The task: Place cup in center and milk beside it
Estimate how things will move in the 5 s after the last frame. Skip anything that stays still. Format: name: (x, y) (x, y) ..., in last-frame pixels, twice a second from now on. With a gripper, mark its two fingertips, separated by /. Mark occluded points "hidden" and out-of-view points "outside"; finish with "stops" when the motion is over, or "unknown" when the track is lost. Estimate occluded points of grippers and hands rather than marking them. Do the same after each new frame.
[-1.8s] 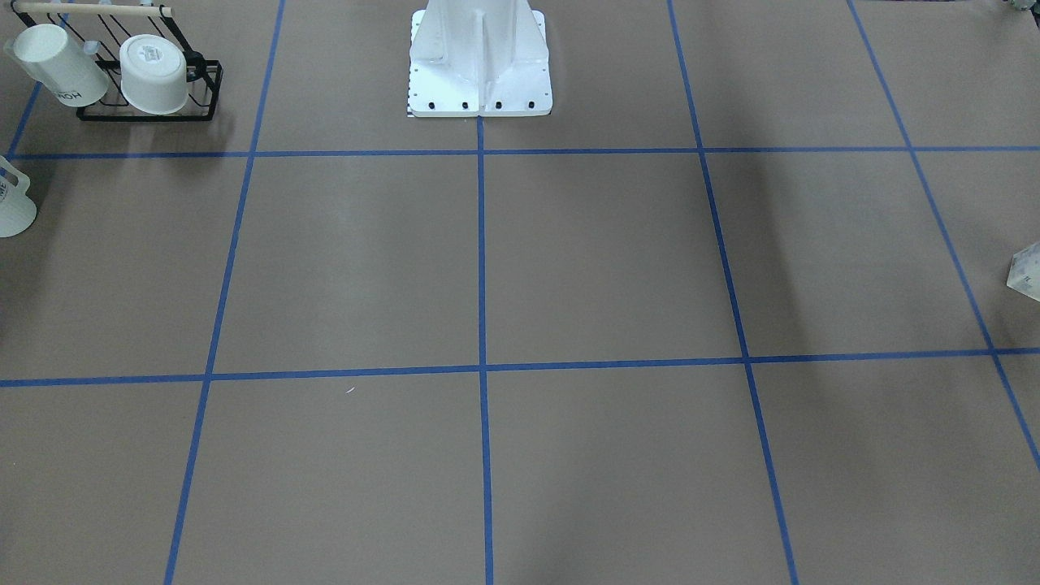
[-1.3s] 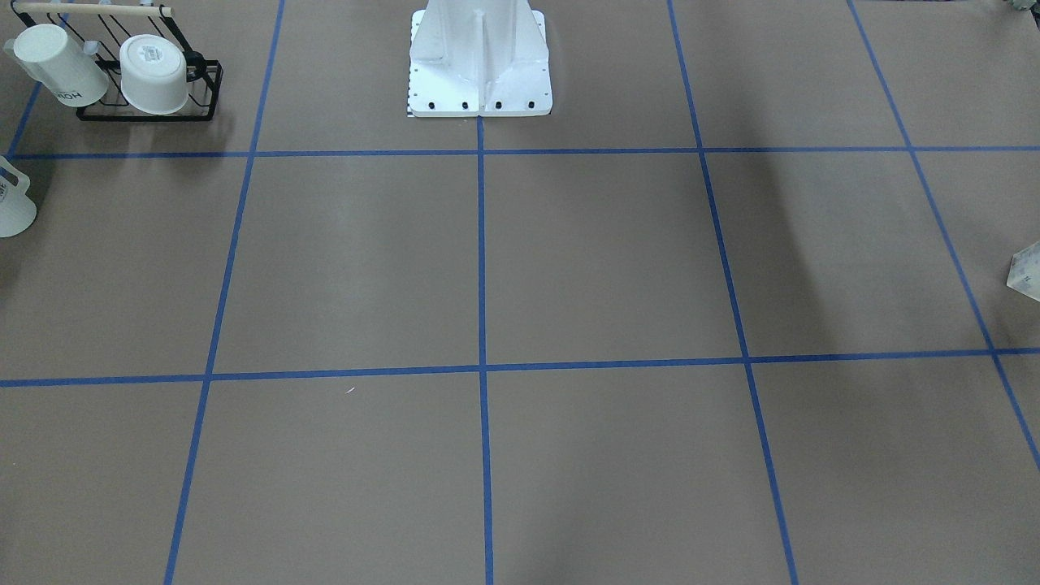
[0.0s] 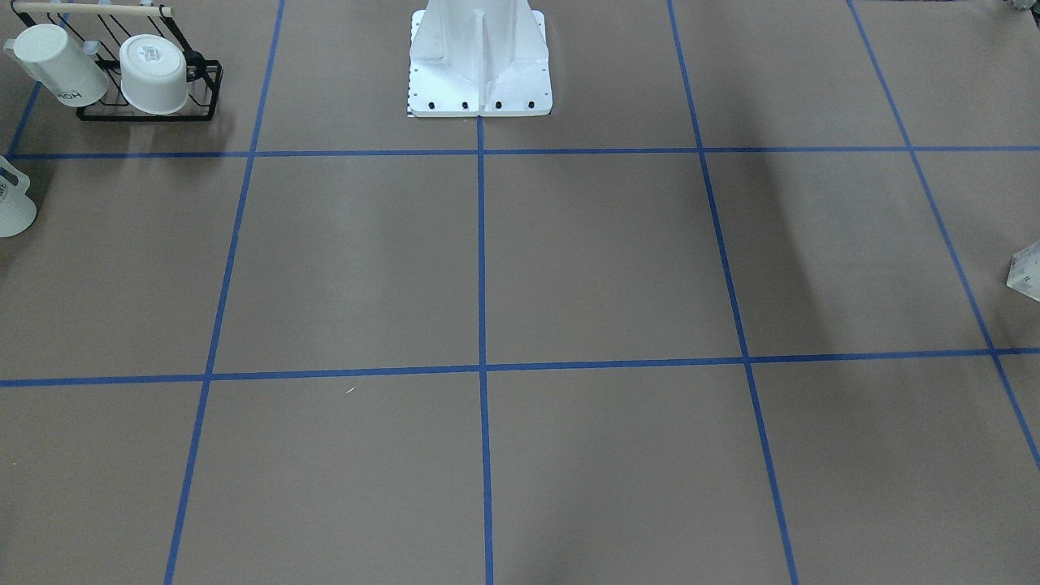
white mug with dark interior: (5, 201) (10, 220) (15, 238) (110, 295) (236, 355) (401, 324) (429, 335) (454, 346) stops
left gripper: outside outside outside outside (211, 323)/(206, 344) (402, 290)/(396, 306) (435, 300)/(428, 316) (464, 311)/(457, 327) (470, 306)/(464, 326) (451, 303)/(444, 326) (422, 305)/(414, 329)

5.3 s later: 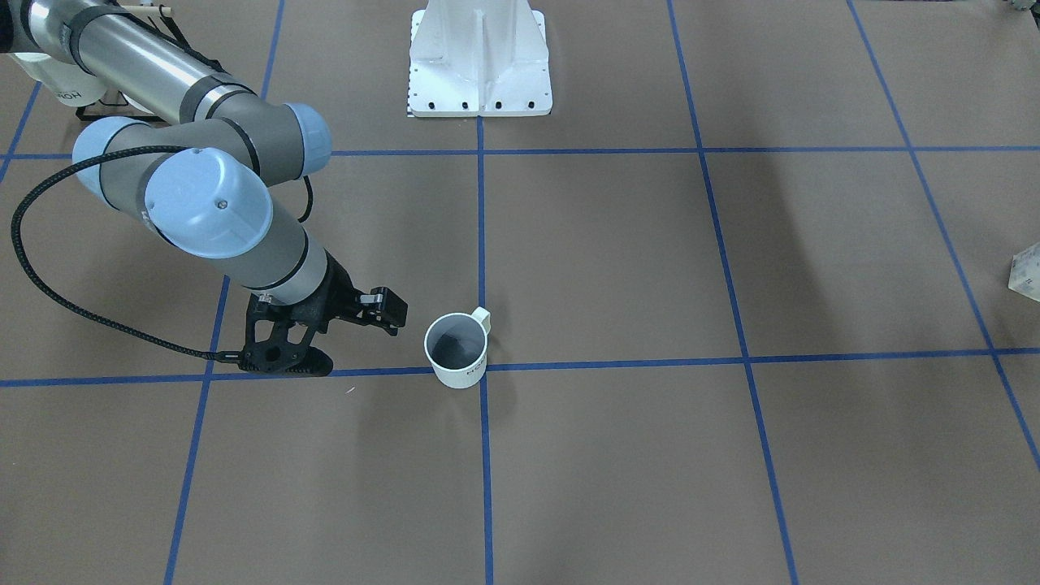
blue and white milk carton: (1035, 268) (1035, 268) (1035, 268) (1035, 268) (1035, 268) (1034, 271) (1028, 281) (1022, 291) (975, 305) (721, 326) (617, 314)
left gripper: (405, 305)/(396, 332) (403, 305)/(395, 332) (401, 306)/(393, 332) (400, 306)/(392, 332) (399, 307)/(391, 332) (398, 307)/(390, 332) (396, 307)/(388, 332) (395, 307)/(386, 333) (389, 306)/(381, 332) (368, 299)/(359, 327) (363, 300)/(354, 328)
right gripper: outside outside outside outside outside outside outside outside outside (731, 277)/(739, 303) (613, 271)/(618, 296)

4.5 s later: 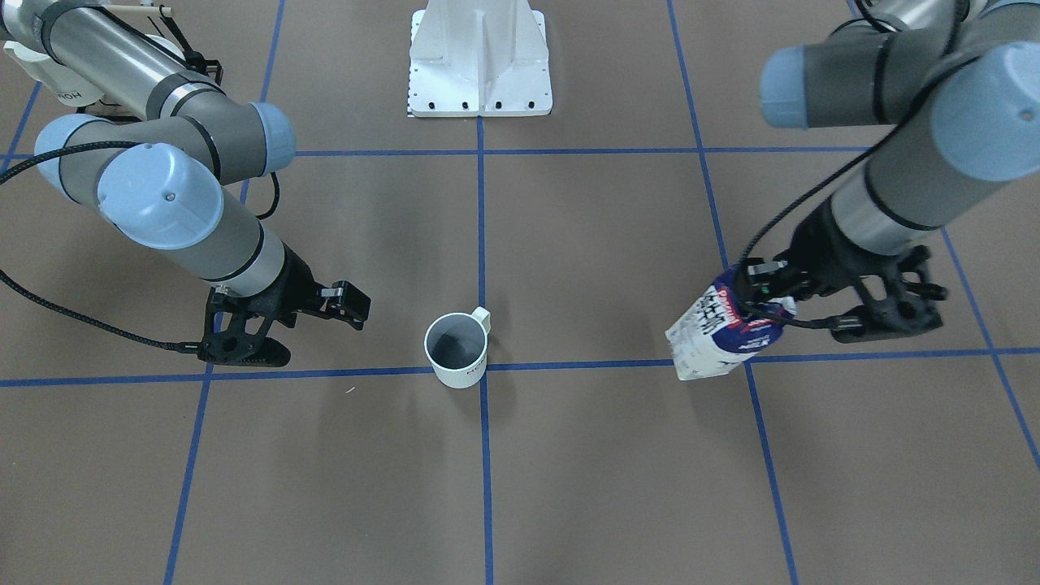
blue and white milk carton: (728, 327) (624, 315) (551, 310) (541, 318) (532, 326) (525, 332) stops
right gripper: (739, 278)/(748, 304) (621, 271)/(626, 296) (537, 268)/(540, 293) (524, 273)/(527, 300) (512, 278)/(515, 307) (550, 277)/(552, 308) (737, 263)/(735, 292) (925, 248)/(918, 277) (1025, 240)/(1016, 268) outside outside

